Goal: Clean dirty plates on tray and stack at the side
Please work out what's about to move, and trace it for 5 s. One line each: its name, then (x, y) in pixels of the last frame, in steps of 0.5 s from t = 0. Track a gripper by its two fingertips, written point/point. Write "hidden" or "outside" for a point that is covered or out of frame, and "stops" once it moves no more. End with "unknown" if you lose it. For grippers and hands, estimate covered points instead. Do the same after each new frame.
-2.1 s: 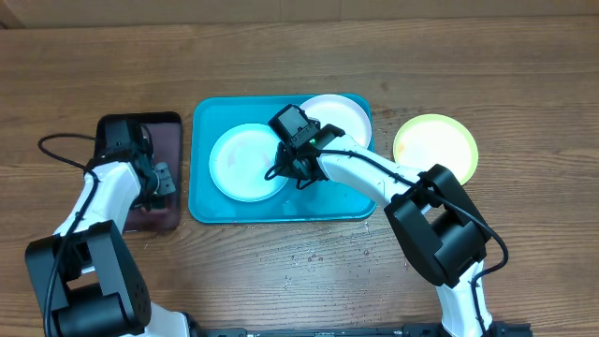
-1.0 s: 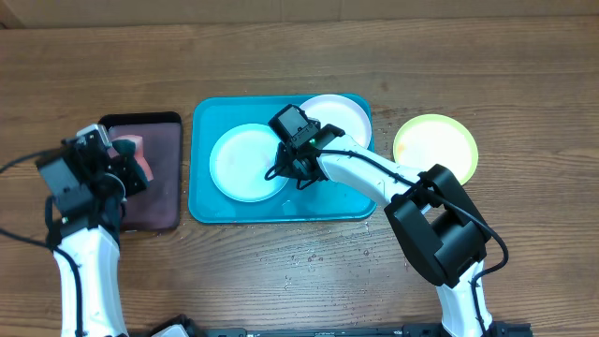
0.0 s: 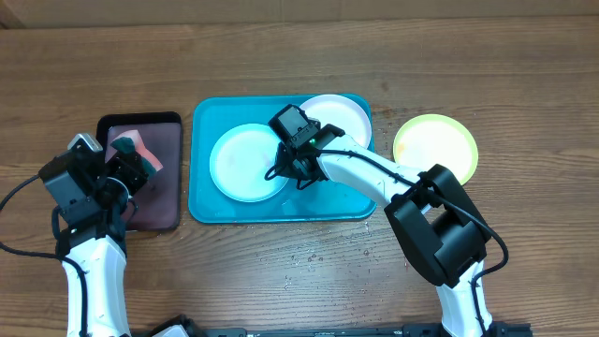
pink and green sponge: (138, 153) (143, 158) (149, 164) (155, 176) (171, 169) (176, 133) (238, 147) (235, 159) (223, 153) (222, 148) (198, 154)
robot's left gripper: (135, 156)/(136, 156) (136, 156)/(136, 156) (136, 159)/(136, 158) (154, 181)/(154, 181) (169, 173)/(169, 172) (178, 133)/(178, 133) (235, 150)/(235, 150) (227, 157)/(227, 157) (211, 145)/(211, 145) (214, 134)/(214, 134) (184, 153)/(185, 153)

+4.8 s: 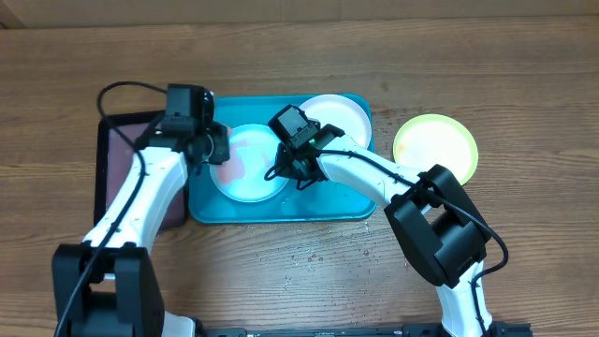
light blue plate: (249, 163) (252, 164) (265, 140) (254, 128) (254, 117) (262, 110) (305, 99) (392, 90) (430, 131) (433, 149) (434, 150)
pink and green sponge: (221, 145) (178, 162) (182, 168) (182, 168) (182, 168) (182, 168) (181, 166) (178, 163) stops
robot's left gripper: (211, 145)/(212, 145) (172, 158)/(173, 158) (178, 167)/(178, 167) (178, 166)/(178, 166) (178, 167)/(178, 167) (178, 167)/(178, 167) (176, 165)/(176, 164) (170, 159)/(170, 159) stops
robot's right gripper: (297, 170)/(297, 170) (298, 172)/(298, 172) (316, 133)/(316, 133) (295, 126)/(295, 126) (297, 121)/(297, 121) (300, 118)/(300, 118) (339, 117)/(339, 117) (439, 118)/(439, 118) (463, 170)/(463, 170) (455, 177)/(465, 190) (411, 138)/(429, 152)

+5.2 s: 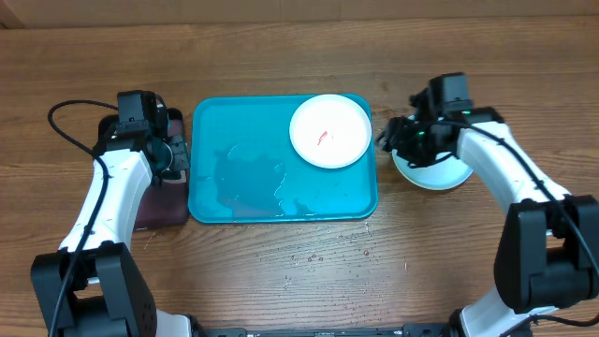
white plate: (330, 131) (330, 131) (329, 131) (302, 141) (279, 153) (280, 155) stops
pink and green sponge: (175, 163) (175, 163) (175, 163) (194, 149) (244, 139) (254, 146) (263, 153) (265, 154) (261, 151) (261, 132) (265, 131)
robot's left gripper: (169, 160)/(169, 160) (169, 160)/(169, 160) (169, 160)/(169, 160) (168, 157)/(168, 157) (239, 138)/(239, 138) (281, 154)/(281, 154) (267, 160)/(267, 160) (283, 154)/(283, 154) (256, 151)/(256, 151) (267, 132)/(267, 132) (250, 137)/(251, 137)
robot's right gripper: (378, 145)/(399, 153) (357, 149)/(375, 157) (358, 155)/(364, 158) (337, 160)/(337, 160) (322, 164)/(322, 164) stops

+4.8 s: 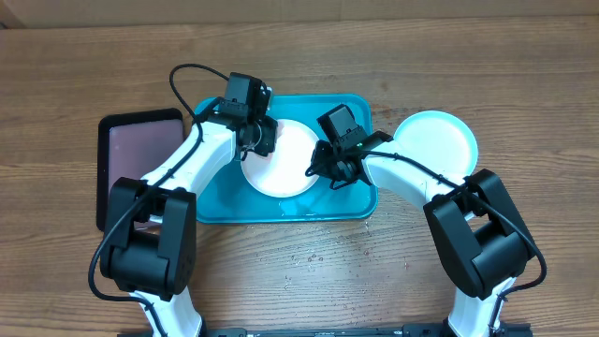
white plate: (281, 158) (281, 158) (281, 158) (281, 158) (286, 155) (298, 147) (310, 139) (319, 121) (321, 113) (324, 105) (323, 104)
pink and green sponge: (265, 138) (264, 120) (268, 123) (261, 126) (234, 126) (204, 138) (174, 150) (168, 155) stops
robot's left gripper: (262, 138)/(262, 138) (254, 124)/(255, 124) (274, 119)/(275, 119) (254, 120)/(254, 120) (218, 135)/(219, 135) (168, 141)/(168, 141) (156, 148)/(157, 148) (156, 157)/(161, 157) (150, 146)/(166, 144) (154, 125)/(154, 125) (168, 127)/(168, 127)
robot's right gripper: (325, 167)/(325, 167) (325, 167)/(325, 167) (325, 167)/(325, 167) (325, 167)/(325, 167) (325, 168)/(327, 168) (332, 166)/(332, 166) (354, 134)/(354, 134) (354, 119)/(354, 119) (358, 111)/(358, 111) stops

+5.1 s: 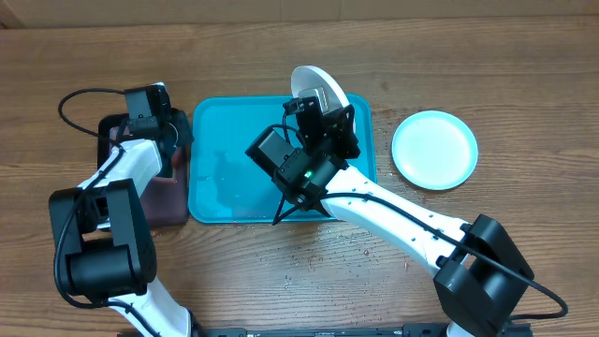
white plate: (323, 104) (323, 104) (377, 116) (430, 128) (434, 150) stops
robot's left gripper: (172, 126)/(172, 126) (183, 121)/(183, 121) (185, 126)/(185, 126) (218, 145)/(219, 145) (212, 154)/(226, 152) (180, 191)/(223, 176) (169, 194)/(216, 185) (172, 206)/(219, 201) (173, 208)/(220, 202) stops
robot's right gripper: (355, 112)/(355, 112) (355, 112)/(355, 112) (403, 106)/(403, 106) (478, 143)/(478, 143) (453, 155)/(477, 174) (390, 170)/(432, 178) (388, 168)/(437, 167) (403, 177)/(455, 174) (398, 180)/(449, 177) (453, 162)/(510, 163) (448, 178)/(501, 177)

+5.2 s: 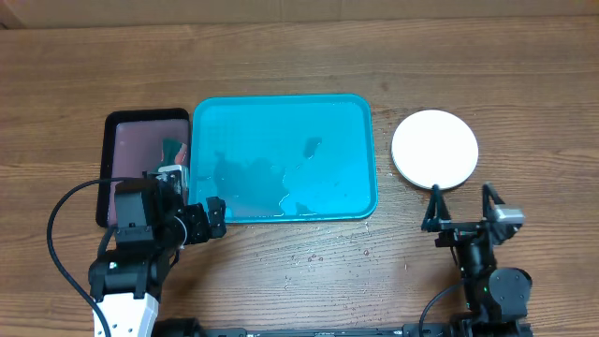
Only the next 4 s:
robot's left gripper: (177, 211)/(222, 204) (178, 213)/(223, 205) (178, 213)/(223, 205) (174, 208)/(221, 202) (170, 190)/(220, 195) (172, 187)/(224, 196) (178, 195)/(227, 203) stops

